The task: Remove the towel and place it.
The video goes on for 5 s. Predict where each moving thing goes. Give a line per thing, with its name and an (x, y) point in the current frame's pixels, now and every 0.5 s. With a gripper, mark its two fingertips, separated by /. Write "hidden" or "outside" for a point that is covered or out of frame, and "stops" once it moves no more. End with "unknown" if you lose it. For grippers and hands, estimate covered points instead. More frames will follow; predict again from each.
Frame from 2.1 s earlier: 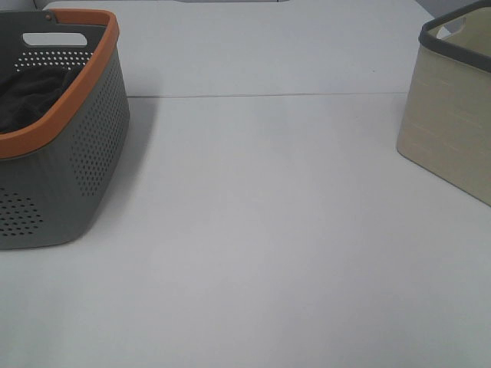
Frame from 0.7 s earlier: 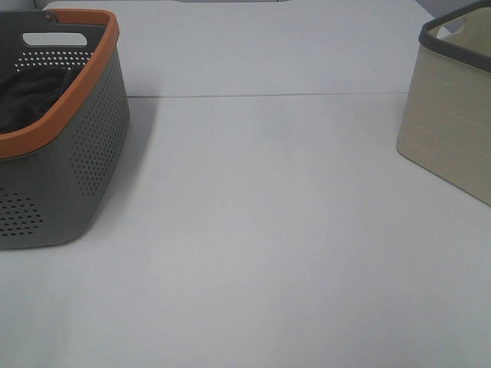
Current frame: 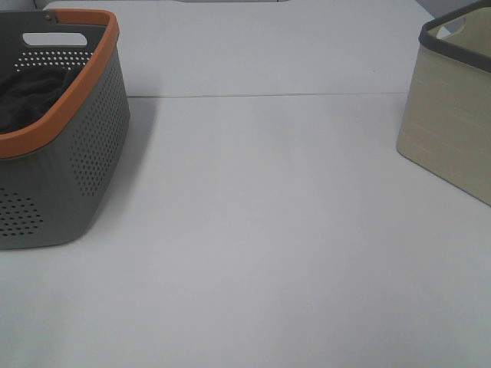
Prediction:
left gripper: outside outside outside outside outside outside outside outside (1, 133)/(18, 127) (4, 141)/(22, 137) (10, 139)/(15, 137)

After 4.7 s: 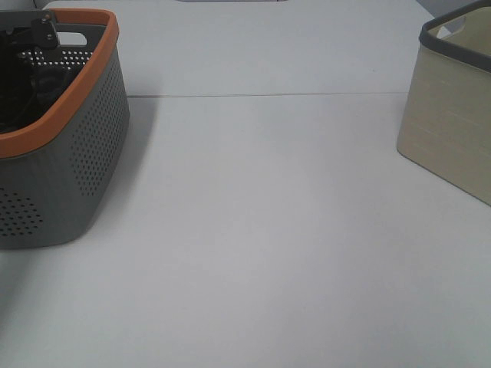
dark grey towel: (29, 100) (29, 100) (28, 97) (23, 84) (26, 72) (33, 56) (63, 40) (164, 40) (222, 55) (238, 72) (239, 72)
left gripper: (9, 142)/(15, 140) (9, 134)/(15, 132) (2, 90)/(8, 89) outside outside outside outside outside outside outside outside
right gripper: outside outside outside outside outside outside outside outside outside (429, 75)/(431, 51) (350, 74)/(355, 50)

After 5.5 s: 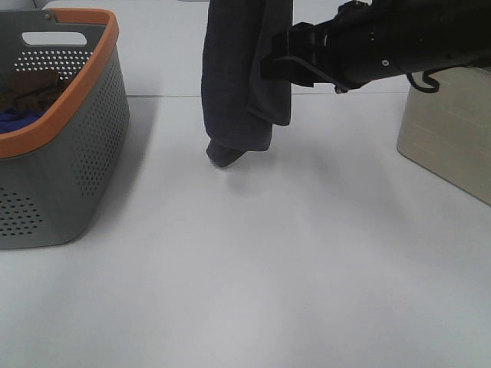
dark grey towel: (245, 71) (252, 72) (258, 74) (269, 74) (269, 76) (270, 81) (251, 94) (251, 109) (263, 119) (262, 115) (249, 61)
right gripper: (262, 74)/(270, 51) (259, 73)/(265, 55) (256, 71)/(260, 59) (281, 85)/(282, 77) (289, 88)/(290, 81) (304, 81)/(304, 75) (287, 95)/(288, 89) (296, 143)/(295, 137) (326, 163)/(325, 160) (337, 88)/(341, 90) (324, 6)/(328, 8)

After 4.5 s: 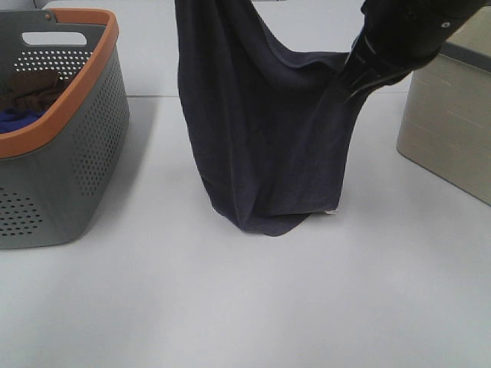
dark grey towel: (263, 119) (250, 65) (276, 42) (282, 83) (287, 110) (291, 137) (295, 161) (294, 173) (292, 185) (292, 192) (292, 192)
left gripper: outside outside outside (214, 44)/(219, 46) (210, 95)/(215, 96) (206, 149)/(211, 150) (201, 198)/(207, 199) (197, 216)/(203, 218) (192, 234)/(199, 236) (176, 225)/(204, 239) (169, 167)/(223, 189)
right gripper: (338, 94)/(341, 96) (325, 12)/(329, 13) outside (353, 61)/(358, 64) (368, 103)/(374, 106) (384, 148)/(390, 150) (397, 189)/(406, 190) (390, 206)/(415, 202) (383, 222)/(425, 215) (382, 200)/(437, 192) (399, 135)/(462, 130)

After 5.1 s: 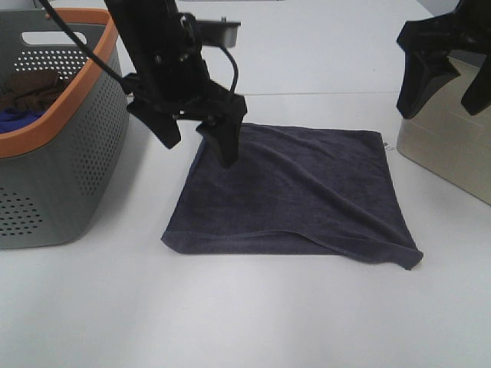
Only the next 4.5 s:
left gripper: (172, 147)/(229, 167) (94, 33)/(165, 46) outside outside outside outside outside outside outside outside
right gripper: (407, 118)/(472, 114) (473, 51)/(488, 46) outside outside outside outside outside outside outside outside

